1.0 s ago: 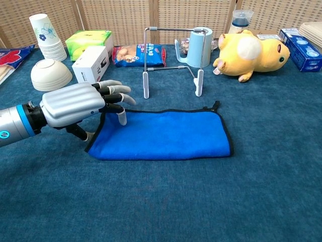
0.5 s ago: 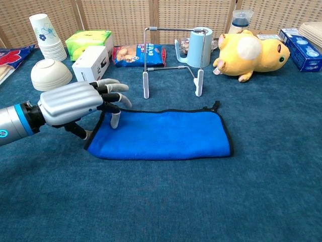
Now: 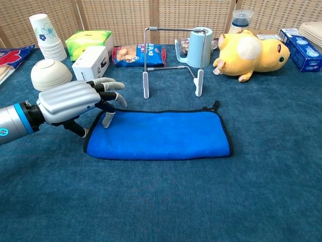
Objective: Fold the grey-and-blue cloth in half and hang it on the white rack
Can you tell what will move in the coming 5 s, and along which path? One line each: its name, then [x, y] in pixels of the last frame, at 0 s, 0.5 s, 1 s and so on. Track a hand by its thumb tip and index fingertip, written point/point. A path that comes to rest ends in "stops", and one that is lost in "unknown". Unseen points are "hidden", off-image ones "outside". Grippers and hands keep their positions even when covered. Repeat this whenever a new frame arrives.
blue cloth with black trim: [160, 134] [160, 133] [156, 114] [154, 76] [170, 41] [181, 22] [181, 13] [179, 9] [171, 20] [173, 25] [175, 30]
five-fingered robot hand: [93, 134]/[105, 127] [97, 124]/[109, 115] [101, 86]/[116, 75] outside outside outside outside outside outside outside outside

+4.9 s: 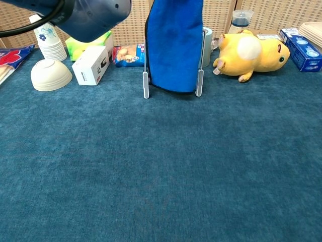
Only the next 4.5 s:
blue cloth with black trim: [175, 30] [175, 32] [174, 37] [174, 43] [174, 52] [174, 55] stops
robot's left hand: outside outside outside outside outside outside outside [9, 9] outside outside

